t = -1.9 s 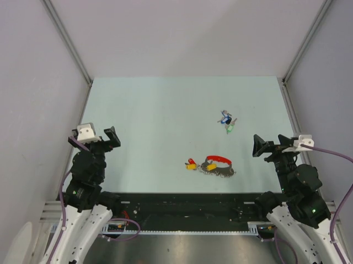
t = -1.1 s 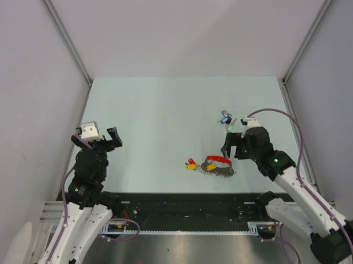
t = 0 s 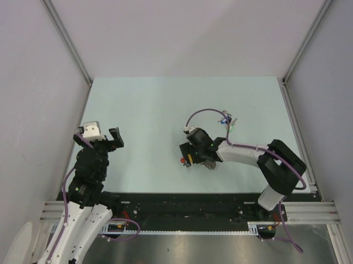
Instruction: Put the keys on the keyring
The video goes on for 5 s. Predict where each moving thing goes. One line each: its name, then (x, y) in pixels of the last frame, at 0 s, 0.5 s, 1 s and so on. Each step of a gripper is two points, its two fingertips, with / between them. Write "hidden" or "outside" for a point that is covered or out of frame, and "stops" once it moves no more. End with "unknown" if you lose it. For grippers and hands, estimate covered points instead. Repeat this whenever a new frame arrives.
robot's left gripper: (95, 131)/(117, 128) (111, 128)/(132, 128) (164, 145)/(180, 153) (173, 144)/(188, 149) (168, 147)/(184, 151) (167, 146)/(184, 150) (166, 146)/(182, 149) stops
robot's right gripper: (186, 163)/(200, 157) (197, 143)/(210, 140) (214, 149)/(225, 148) (203, 157)/(210, 155) (198, 160)/(206, 157) (209, 155)/(218, 153) (203, 152)/(206, 151) (201, 157)/(203, 156) (202, 155)/(204, 154) (203, 157)/(204, 157) (202, 158)/(202, 158)

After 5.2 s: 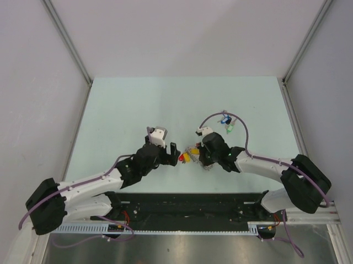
red-handled metal keyring holder: (200, 156) (188, 166) (192, 166) (188, 165) (186, 164) (186, 164) (186, 164) (186, 165) (185, 165) (184, 163) (183, 158)
robot's left gripper: (163, 147)/(179, 152) (162, 144)/(177, 155) (177, 149)/(184, 165) (185, 156)/(186, 165) (183, 154)/(183, 164) (185, 156)/(185, 162) (186, 158)/(185, 162) (186, 160)/(186, 161) (186, 160)/(186, 160) (184, 158)/(184, 158) (180, 154)/(180, 154)
robot's right gripper: (200, 159)/(200, 159) (193, 156)/(193, 156) (195, 155)/(195, 155) (190, 157)/(190, 157) (186, 157)/(186, 157) (186, 157)/(186, 157) (185, 158)/(185, 158) (185, 159)/(185, 159) (184, 160)/(187, 152) (195, 141)/(208, 132) (217, 131)/(231, 133)

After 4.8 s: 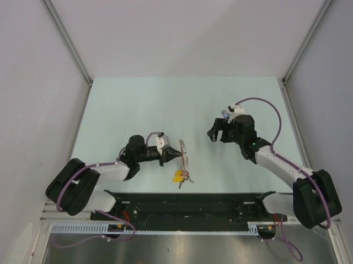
key with green tag: hidden hidden (231, 127) (232, 128) hidden hidden hidden (214, 160) (214, 160) (207, 159) (209, 159)
robot's right gripper: (209, 132)/(223, 132) (224, 124)/(233, 127) (233, 120)/(236, 121) (235, 123)/(235, 123) (246, 120)/(246, 120) (230, 147)/(230, 147) (211, 157)/(211, 157) (208, 152)/(217, 154) (212, 158)/(223, 160) (199, 163)/(209, 164) (203, 151)/(213, 151)

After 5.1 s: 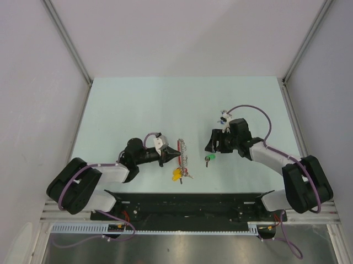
key with green tag: (209, 159) (209, 160) (205, 166) (201, 169) (201, 169) (201, 169) (201, 169) (201, 169) (201, 168) (201, 166) (194, 157)
robot's right gripper: (205, 149)/(215, 149) (203, 153)/(213, 153) (197, 166)/(206, 165) (203, 158)/(207, 157) (204, 163)/(207, 163) (203, 163)/(206, 162) (200, 161)/(204, 160) (202, 161)/(203, 161) (203, 162)/(204, 162) (202, 158)/(202, 158) (196, 149)/(196, 149)

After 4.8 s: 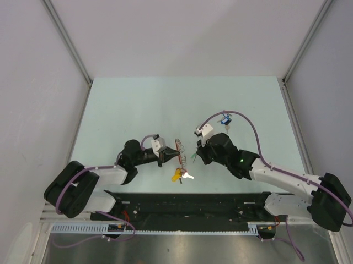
key with green tag: (195, 156) (192, 157) (189, 158) (187, 158) stops
robot's right gripper: (198, 152)/(198, 152) (193, 152)/(193, 152) (189, 157)/(189, 157) (187, 156)/(187, 156) (190, 150)/(190, 150) (188, 155)/(188, 155) stops

